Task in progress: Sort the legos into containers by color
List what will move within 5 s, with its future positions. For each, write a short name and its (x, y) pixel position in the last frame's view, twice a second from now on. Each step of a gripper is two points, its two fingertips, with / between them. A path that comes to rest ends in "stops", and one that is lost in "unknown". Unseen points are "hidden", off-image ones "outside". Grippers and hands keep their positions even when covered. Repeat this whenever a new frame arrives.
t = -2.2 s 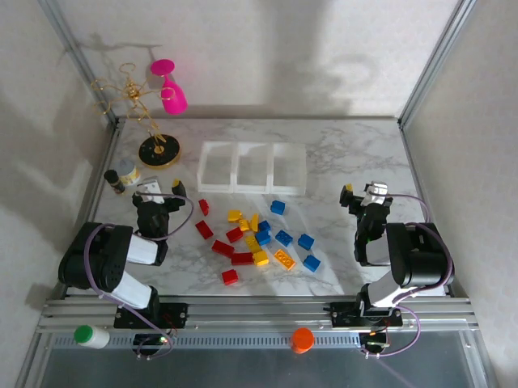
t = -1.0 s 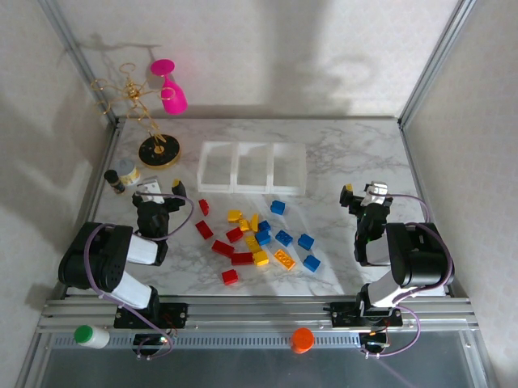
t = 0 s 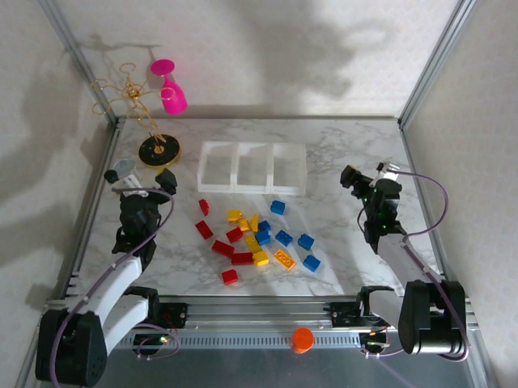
blue lego brick: (278, 207) (278, 207) (278, 207) hidden hidden hidden hidden hidden hidden (221, 169) (221, 169)
robot's left gripper: (137, 181)/(162, 169) (159, 195)/(180, 182) (195, 212)/(217, 206) (199, 213)/(223, 207) (198, 213)/(221, 206) (195, 208)/(219, 201) (171, 200)/(195, 188) (168, 202)/(192, 189) (174, 200)/(198, 188) (205, 215)/(232, 210) (218, 218)/(242, 218)
robot's right gripper: (351, 167)/(375, 178) (323, 184)/(347, 193) (280, 207)/(307, 211) (267, 204)/(289, 208) (272, 204)/(286, 206) (266, 200)/(278, 201) (229, 172)/(240, 170) (207, 164)/(223, 159) (216, 167)/(241, 161) (249, 196)/(277, 193) (275, 214)/(302, 216)

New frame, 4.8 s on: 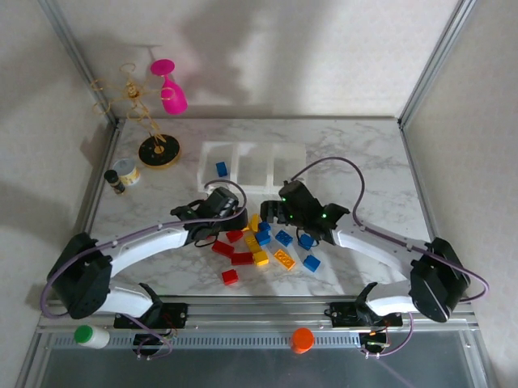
robot's left gripper: (215, 217)/(241, 215) (225, 214)/(247, 213) (231, 212)/(246, 212) (230, 210)/(241, 209) (212, 183)/(223, 181) (209, 156)/(220, 153) (213, 157)/(224, 154) (237, 154)/(249, 151) (238, 157)/(256, 153) (242, 197)/(258, 197) (248, 214)/(261, 216)
robot's right gripper: (266, 209)/(294, 210) (275, 213)/(302, 216) (275, 213)/(301, 215) (274, 212)/(301, 214) (263, 206)/(288, 208) (256, 202)/(281, 204) (259, 198)/(284, 200) (271, 192)/(296, 197) (277, 190)/(302, 196) (284, 215)/(309, 220) (286, 222)/(311, 228)

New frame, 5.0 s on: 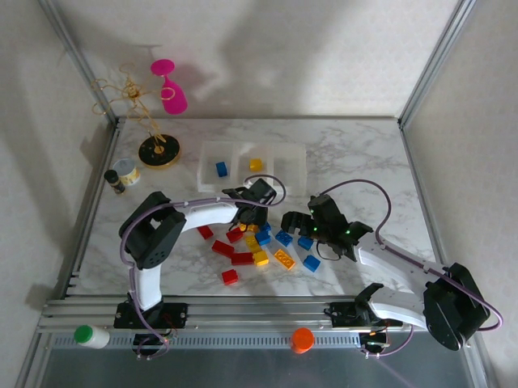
narrow yellow lego brick: (253, 222) (253, 222) hidden hidden hidden (257, 176) hidden (257, 176) (257, 176) (257, 176) hidden
robot's left gripper: (248, 214)/(261, 216) (253, 214)/(259, 215) (253, 206)/(259, 207) (251, 173)/(256, 172) (247, 147)/(252, 146) (243, 148)/(256, 146) (247, 188)/(262, 189) (256, 218)/(272, 221) (259, 224)/(273, 226) (262, 221)/(272, 223) (258, 202)/(269, 203)
robot's right gripper: (286, 222)/(311, 228) (287, 221)/(311, 228) (289, 219)/(314, 226) (287, 206)/(311, 214) (286, 197)/(310, 206) (285, 193)/(310, 201) (294, 208)/(320, 215) (300, 225)/(325, 233) (301, 224)/(326, 233) (301, 222)/(325, 231) (295, 216)/(319, 223)

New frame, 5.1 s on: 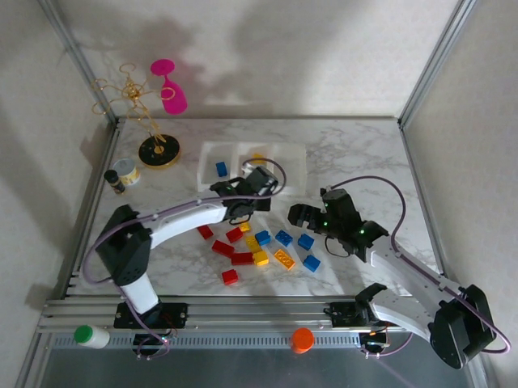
robot's left gripper: (254, 195)/(264, 196) (199, 159)/(209, 156) (209, 151)/(224, 148) (215, 157)/(232, 154) (243, 194)/(262, 197) (258, 219)/(275, 228) (259, 229)/(275, 239) (260, 230)/(270, 236) (258, 226)/(266, 231) (246, 190)/(254, 192) (207, 145)/(215, 143)
robot's right gripper: (293, 213)/(317, 220) (272, 202)/(295, 208) (271, 198)/(293, 204) (285, 197)/(307, 205) (296, 215)/(320, 223) (304, 232)/(327, 241) (311, 231)/(334, 242) (311, 231)/(334, 242) (310, 231)/(334, 242) (298, 218)/(320, 227) (277, 212)/(299, 218)

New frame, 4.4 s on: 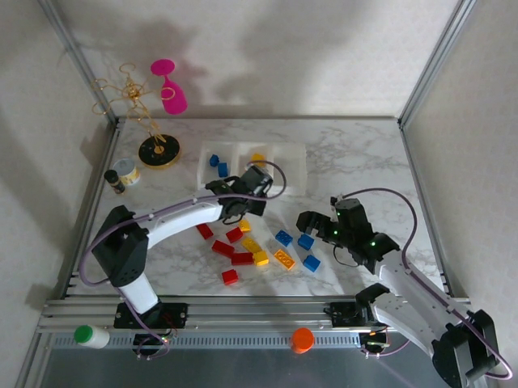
robot's left gripper: (251, 197)/(260, 200) (209, 148)/(218, 147) (209, 149)/(223, 146) (223, 158)/(240, 156) (257, 204)/(276, 208) (271, 228)/(291, 236) (279, 233)/(294, 241) (277, 228)/(290, 234) (242, 180)/(256, 180) (205, 154)/(218, 150) (209, 153)/(226, 148)
robot's right gripper: (300, 220)/(322, 229) (277, 213)/(299, 219) (282, 211)/(305, 217) (292, 210)/(315, 218) (306, 219)/(330, 230) (316, 228)/(339, 241) (316, 228)/(340, 241) (315, 226)/(339, 239) (302, 214)/(325, 222) (287, 205)/(308, 212) (286, 198)/(308, 205)

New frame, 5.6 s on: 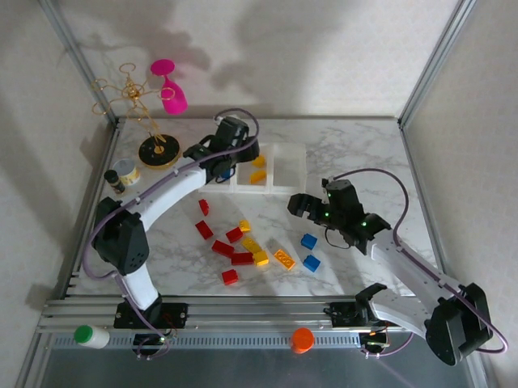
blue lego brick: (308, 241) (308, 241) (308, 241) hidden hidden hidden hidden hidden hidden hidden (212, 157)
robot's left gripper: (232, 149)/(252, 145) (270, 191)/(291, 193) (291, 220)/(311, 225) (302, 233)/(319, 240) (304, 235)/(316, 240) (298, 225)/(309, 230) (252, 174)/(265, 175) (224, 147)/(235, 145) (207, 152)/(222, 148) (220, 155)/(240, 150) (265, 204)/(288, 207)
robot's right gripper: (292, 203)/(315, 211) (309, 216)/(333, 227) (328, 225)/(350, 242) (334, 229)/(357, 247) (335, 228)/(357, 246) (331, 221)/(355, 235) (306, 209)/(330, 219) (293, 210)/(316, 218) (292, 209)/(315, 217) (297, 206)/(321, 215) (316, 219)/(342, 230)

